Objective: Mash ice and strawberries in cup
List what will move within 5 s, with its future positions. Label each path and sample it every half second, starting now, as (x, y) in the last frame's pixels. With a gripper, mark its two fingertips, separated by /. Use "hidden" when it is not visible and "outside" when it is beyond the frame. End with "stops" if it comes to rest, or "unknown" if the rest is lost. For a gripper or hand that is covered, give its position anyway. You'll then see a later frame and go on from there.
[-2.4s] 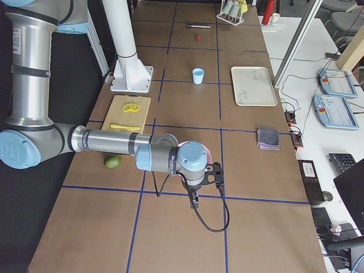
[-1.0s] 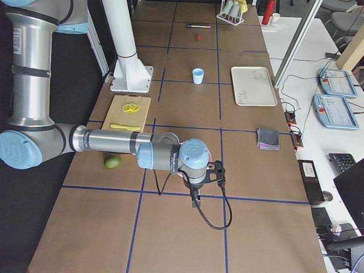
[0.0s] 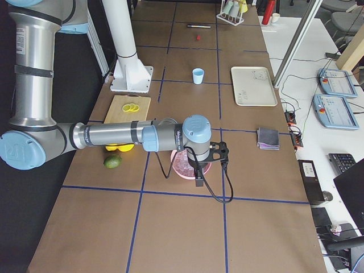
robot's right gripper: (199, 163)/(199, 183) (197, 141)/(197, 158) (192, 135)/(190, 151) (187, 142)/(187, 154) (185, 146)/(184, 157) (186, 147)/(186, 158) (186, 148)/(186, 158) (185, 150)/(185, 160) stops

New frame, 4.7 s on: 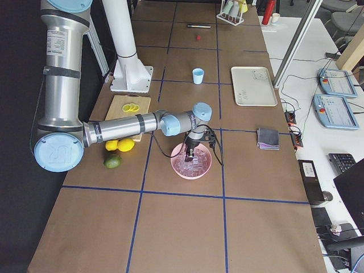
clear ice cube: (189, 160) (188, 154) (187, 148) (191, 130) (202, 99) (205, 80) (203, 70) (201, 69) (200, 70) (198, 70) hidden
robot's right gripper: (186, 152)/(187, 161) (186, 154)/(186, 160) (186, 149)/(186, 152) (191, 130)/(191, 134) (205, 95)/(206, 99) (204, 72)/(204, 75) (203, 65)/(203, 67) (200, 68)/(200, 70) (199, 68)/(198, 70) (198, 68)/(198, 71) (199, 65)/(198, 72)

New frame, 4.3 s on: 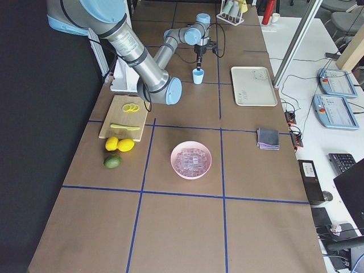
robot's right gripper: (198, 68)/(198, 70) (199, 66)/(198, 71) (199, 64)/(198, 71) (201, 60)/(201, 69) (205, 68)/(203, 79) (201, 95)/(200, 108) (192, 122)/(192, 137) (192, 141)/(192, 157) (191, 151)/(190, 165) (191, 154)/(191, 168) (190, 157)/(190, 169)

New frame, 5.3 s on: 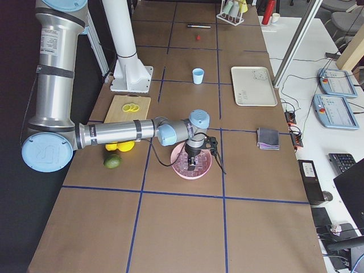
clear ice cube: (191, 168) (191, 168) (192, 167) (194, 156) (199, 133) (203, 98) (201, 80) (197, 70) (197, 70) (196, 70) hidden
robot's right gripper: (189, 159)/(190, 170) (189, 161)/(189, 171) (189, 164)/(189, 168) (187, 158)/(187, 162) (194, 134)/(194, 138) (205, 91)/(206, 94) (199, 72)/(199, 74) (197, 68)/(196, 70) stops

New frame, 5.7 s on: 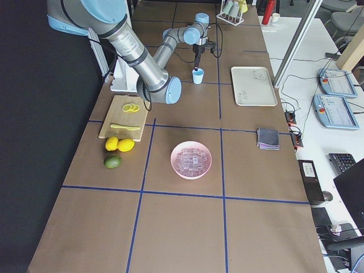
robot's right gripper: (197, 63)/(196, 71) (199, 62)/(198, 71) (200, 72)/(198, 83) (198, 98)/(198, 111) (197, 122)/(198, 136) (197, 140)/(197, 155) (196, 150)/(197, 165) (197, 154)/(198, 168) (198, 155)/(198, 167) (196, 155)/(197, 166) (195, 155)/(196, 165)

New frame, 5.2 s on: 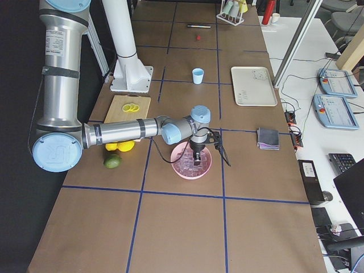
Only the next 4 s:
clear ice cube: (197, 164) (195, 160) (197, 139) (202, 108) (201, 85) (199, 71) stops
robot's right gripper: (195, 156)/(196, 165) (195, 158)/(195, 162) (193, 142)/(194, 145) (202, 107)/(203, 110) (202, 77)/(201, 79) (200, 69)/(199, 71) stops

